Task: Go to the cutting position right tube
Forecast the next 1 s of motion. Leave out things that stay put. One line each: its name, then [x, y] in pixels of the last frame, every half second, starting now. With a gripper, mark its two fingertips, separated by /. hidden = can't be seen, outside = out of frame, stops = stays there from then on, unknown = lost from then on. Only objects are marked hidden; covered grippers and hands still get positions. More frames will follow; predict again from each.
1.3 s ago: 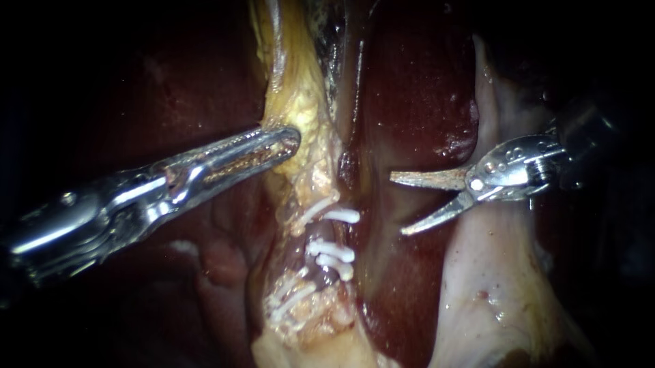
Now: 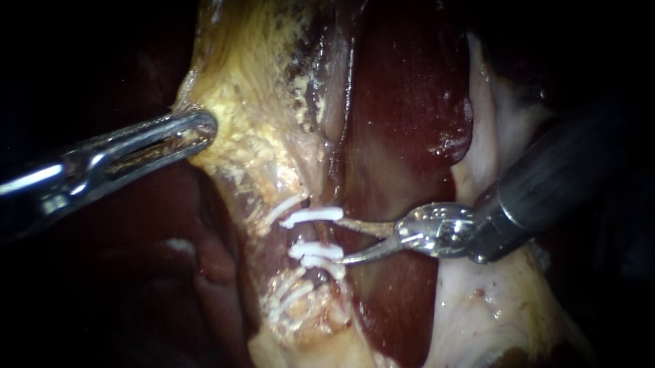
right gripper: [334, 220]/[341, 262] [307, 231]/[307, 270] [290, 250]/[289, 257]

